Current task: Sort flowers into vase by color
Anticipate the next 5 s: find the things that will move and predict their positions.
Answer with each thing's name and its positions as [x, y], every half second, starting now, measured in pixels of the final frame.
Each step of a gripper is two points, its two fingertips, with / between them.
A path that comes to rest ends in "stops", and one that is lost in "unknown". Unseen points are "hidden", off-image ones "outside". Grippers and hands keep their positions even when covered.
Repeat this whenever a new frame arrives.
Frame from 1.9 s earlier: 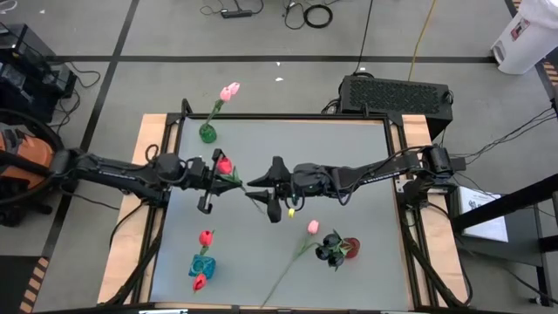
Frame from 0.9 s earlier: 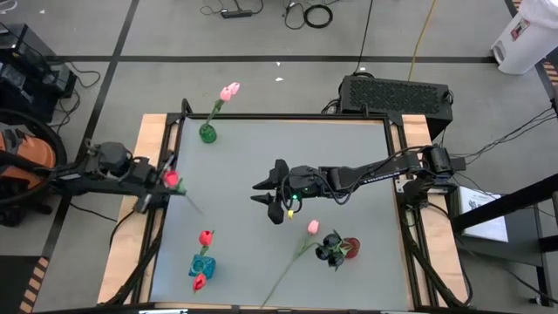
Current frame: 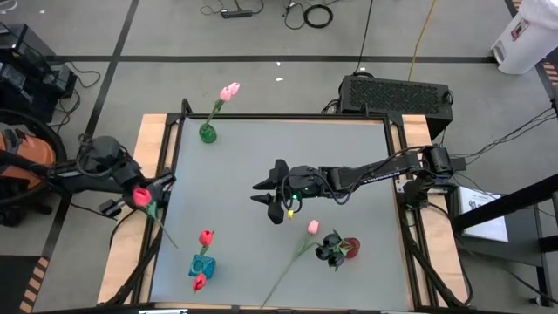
red tulip: [154, 216] [147, 230] [162, 242] [174, 252] [184, 254] [194, 256] stops
robot's left gripper: [157, 218]/[156, 218] [149, 234]/[147, 235] [165, 247]/[164, 247] [175, 256]/[173, 256] [187, 258]/[182, 261] [189, 254]/[178, 259] [193, 232]/[184, 240] [211, 173]/[211, 183] [213, 159]/[216, 169] [236, 156]/[238, 165] [259, 172]/[260, 180]

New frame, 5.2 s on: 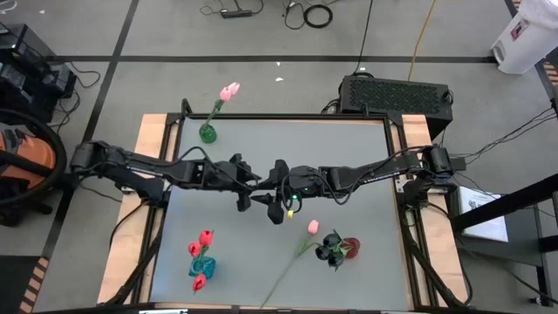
robot's left gripper: [261, 179]/[262, 187] [262, 186]/[263, 193] [262, 189]/[263, 197] [266, 188]/[267, 196] [265, 189]/[267, 196] [266, 188]/[268, 195] [276, 204]/[278, 209] [286, 226]/[288, 231] [283, 236]/[287, 240] [294, 250]/[297, 254] [291, 247]/[295, 251]
robot's right gripper: [251, 196]/[253, 188] [251, 196]/[253, 188] [260, 190]/[262, 181] [307, 195]/[306, 185] [351, 192]/[349, 182] [349, 195]/[347, 185] stops

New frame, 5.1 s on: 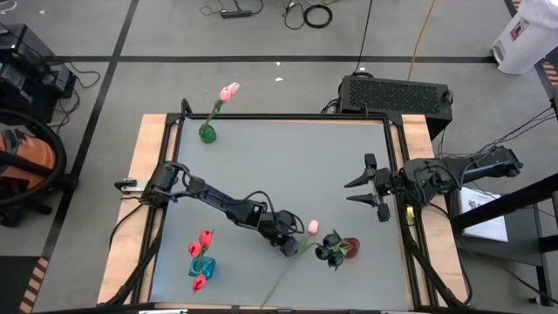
robot's left gripper: [292, 248]/[296, 252] [291, 252]/[296, 256] [291, 255]/[295, 259] stops

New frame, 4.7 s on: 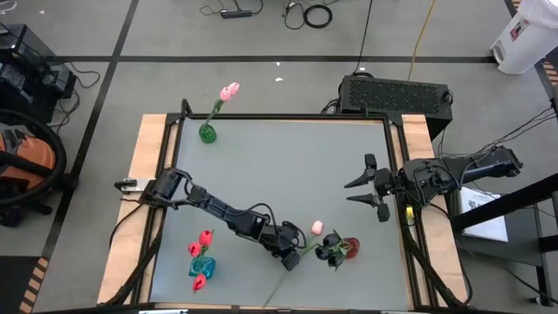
robot's left gripper: [293, 258]/[297, 262] [294, 257]/[297, 262] [295, 261]/[295, 262] [297, 259]/[297, 259] [287, 245]/[288, 251] [283, 207]/[283, 215] [255, 186]/[254, 195] [230, 189]/[227, 199] [241, 186]/[239, 196] [251, 184]/[250, 194] [257, 185]/[256, 195]
robot's right gripper: [346, 198]/[344, 188] [346, 198]/[344, 188] [346, 198]/[344, 188] [346, 198]/[344, 188] [346, 198]/[344, 188] [346, 198]/[344, 188] [346, 198]/[344, 188] [346, 196]/[344, 186] [343, 195]/[342, 185] [336, 203]/[333, 194] [329, 209]/[324, 202]

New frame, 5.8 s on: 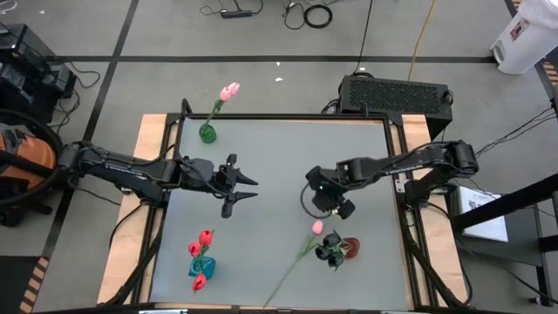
pink tulip: [296, 259] [296, 259] [296, 259] [296, 259] [296, 259] [295, 257] [293, 255] [292, 252] [293, 243] [290, 222] [284, 193]
robot's right gripper: [323, 204]/[317, 197] [323, 203]/[317, 196] [318, 219]/[311, 213] [325, 226]/[318, 220] [321, 228]/[314, 223] [321, 229]/[315, 223] [322, 227]/[315, 222] [320, 226]/[316, 223] [316, 217]/[316, 217] [316, 198]/[316, 198] [314, 183]/[314, 182]

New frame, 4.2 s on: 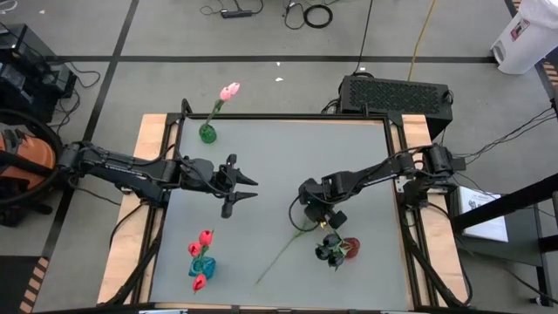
pink tulip: [293, 240] [288, 210] [283, 187] [281, 188] [281, 188] [280, 188] [278, 188] [275, 188] [273, 187] stops
robot's left gripper: [258, 185]/[257, 195] [258, 185]/[257, 195] [258, 185]/[257, 195] [249, 178]/[250, 187] [256, 181]/[259, 192] [272, 178]/[275, 189] [281, 179]/[284, 190] [282, 176]/[286, 187] [282, 178]/[285, 188] [280, 180]/[282, 189] [281, 184]/[281, 185]
robot's right gripper: [316, 211]/[316, 211] [317, 192]/[317, 192] [314, 181]/[314, 180] [316, 180]/[316, 180] [316, 180]/[316, 180] [315, 180]/[315, 180] [314, 180]/[314, 179] [311, 179]/[311, 179] stops

